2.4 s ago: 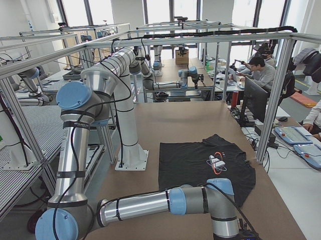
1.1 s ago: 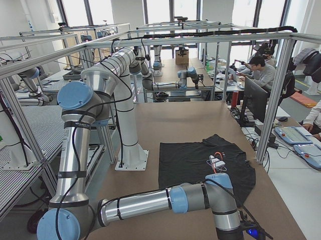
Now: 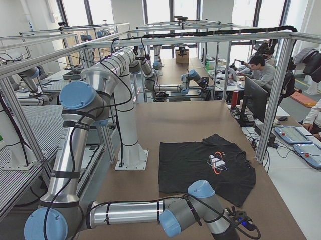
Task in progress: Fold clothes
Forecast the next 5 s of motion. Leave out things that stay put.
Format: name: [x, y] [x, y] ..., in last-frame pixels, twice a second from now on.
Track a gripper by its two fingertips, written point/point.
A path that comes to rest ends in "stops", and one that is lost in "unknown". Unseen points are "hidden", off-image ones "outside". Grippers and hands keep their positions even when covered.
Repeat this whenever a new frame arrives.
left gripper: [207, 91]/[208, 91] [211, 105]/[213, 104] [213, 117]/[215, 117] [215, 130]/[216, 129] [215, 135]/[217, 134] [215, 136]/[217, 135] [216, 136]/[217, 136] [216, 136]/[217, 136] [217, 135]/[218, 134] [218, 133]/[219, 132] [219, 138]/[220, 138]

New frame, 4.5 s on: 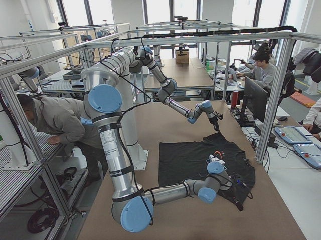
left gripper: [218, 133]/[219, 132] [219, 139]/[220, 138] [220, 145]/[221, 145] [222, 149]/[224, 148] [224, 149]/[226, 148] [224, 149]/[226, 148] [224, 149]/[226, 148] [224, 149]/[226, 148] [224, 147]/[226, 146] [223, 144]/[225, 143] [223, 143]/[225, 142]
right gripper: [241, 211]/[243, 209] [241, 211]/[243, 209] [240, 211]/[243, 209] [242, 209]/[245, 206] [243, 207]/[246, 204] [243, 208]/[245, 206] [242, 208]/[244, 207] [242, 208]/[243, 207] [241, 197]/[242, 196] [239, 183]/[241, 182] [234, 169]/[236, 168]

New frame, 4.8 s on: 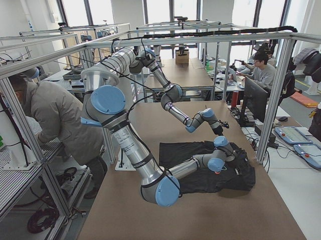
left gripper: [223, 143]/[225, 142] [223, 143]/[225, 142] [221, 141]/[223, 140] [218, 140]/[220, 139] [209, 141]/[211, 140] [201, 142]/[203, 141] [192, 143]/[195, 142] [185, 143]/[187, 142] [178, 143]/[180, 142] [171, 143]/[174, 142] [165, 143]/[167, 142]
right gripper: [239, 175]/[240, 175] [227, 160]/[229, 159] [222, 160]/[224, 159] [218, 164]/[221, 163] [208, 167]/[211, 166] [198, 170]/[201, 169] [190, 172]/[193, 171] [184, 175]/[187, 173] [178, 178]/[181, 177] [173, 182]/[176, 180] [169, 185]/[172, 182]

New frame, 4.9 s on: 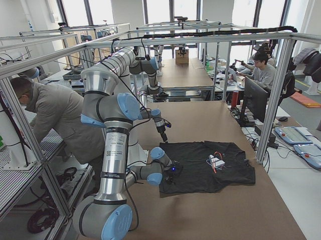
left gripper: [166, 143]/[168, 143] [163, 143]/[165, 142] [160, 143]/[163, 142] [160, 143]/[162, 142] [160, 143]/[162, 142] [160, 143]/[162, 143] [160, 144]/[162, 144] [160, 145]/[161, 144] [160, 145]/[161, 144] [163, 140]/[164, 139] [167, 134]/[168, 134]
right gripper: [169, 185]/[172, 182] [169, 185]/[172, 182] [169, 185]/[172, 183] [169, 185]/[172, 183] [165, 190]/[168, 188] [160, 196]/[163, 194] [157, 195]/[161, 194] [157, 194]/[160, 193] [158, 193]/[160, 192] [164, 186]/[166, 185] [171, 177]/[173, 176]

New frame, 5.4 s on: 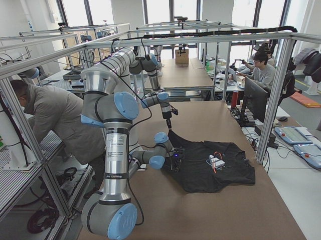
black printed T-shirt: [207, 164] [206, 159] [200, 158] [189, 160] [181, 162] [185, 163] [189, 164] [192, 164] [194, 163] stops
left gripper: [170, 130]/[171, 130] [170, 122]/[171, 122] [167, 119]/[168, 119] [161, 119]/[162, 119] [159, 119]/[160, 119] [173, 121]/[174, 121] [186, 123]/[187, 123] [198, 126]/[199, 126] [204, 131]/[205, 131] [207, 135]/[208, 135] [204, 134]/[207, 134]
right gripper: [176, 171]/[178, 170] [166, 163]/[167, 162] [157, 160]/[158, 159] [150, 160]/[151, 159] [146, 160]/[148, 160] [161, 163]/[162, 163] [175, 167]/[177, 167] [187, 170]/[189, 170] [195, 174]/[196, 174] [200, 177]/[203, 177] [201, 173]/[204, 172]

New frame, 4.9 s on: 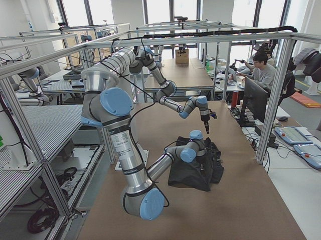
black printed T-shirt: [196, 163] [196, 163] [196, 163] [196, 163] [196, 163] [196, 163] [195, 162] [194, 162] [197, 160] [203, 159] [209, 160]
left gripper: [207, 134]/[209, 134] [194, 135]/[196, 134] [182, 135]/[184, 135] [181, 137]/[184, 137] [180, 139]/[183, 139] [180, 140]/[182, 140] [180, 138]/[182, 138] [181, 136]/[182, 136] [192, 133]/[193, 133] [207, 133]/[208, 133] [219, 135]/[221, 135]

